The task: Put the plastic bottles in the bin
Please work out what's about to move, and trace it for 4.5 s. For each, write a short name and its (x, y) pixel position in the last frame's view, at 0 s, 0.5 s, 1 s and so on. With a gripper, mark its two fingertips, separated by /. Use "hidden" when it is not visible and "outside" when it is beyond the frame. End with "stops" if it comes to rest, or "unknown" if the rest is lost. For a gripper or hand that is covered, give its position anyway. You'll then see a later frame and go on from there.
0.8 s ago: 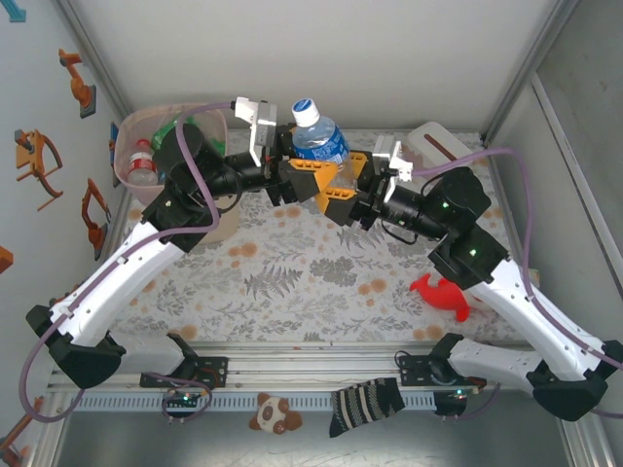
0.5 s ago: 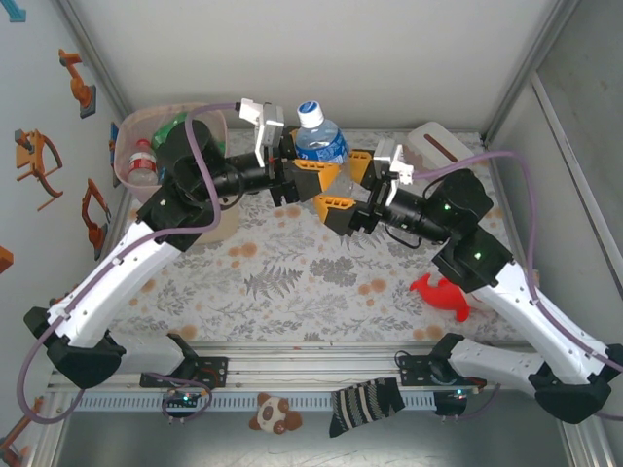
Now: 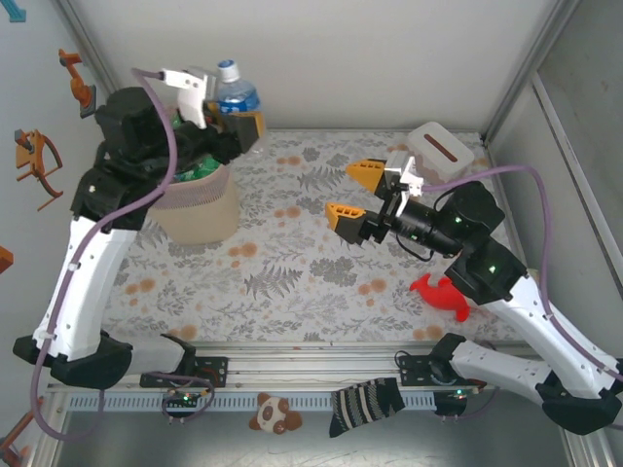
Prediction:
clear bottle with blue label: (241, 107) (179, 125) (176, 142) (176, 156) (179, 159) (182, 162) (183, 164) (183, 164) (185, 158) (188, 151)
robot's left gripper: (241, 106)/(260, 117) (173, 125)/(194, 124) (171, 148)/(190, 141) (173, 167)/(194, 161) (163, 155)/(193, 145) (144, 163)/(180, 153) (160, 234)/(195, 223) (169, 247)/(203, 239) (172, 237)/(206, 234) (180, 222)/(212, 223)
robot's right gripper: (328, 204)/(347, 171) (322, 204)/(340, 173) (322, 204)/(340, 173) (319, 204)/(338, 173) (320, 202)/(339, 172) (333, 193)/(360, 170) (378, 199)/(421, 189) (421, 230)/(458, 233) (432, 225)/(466, 233) (421, 217)/(454, 221)

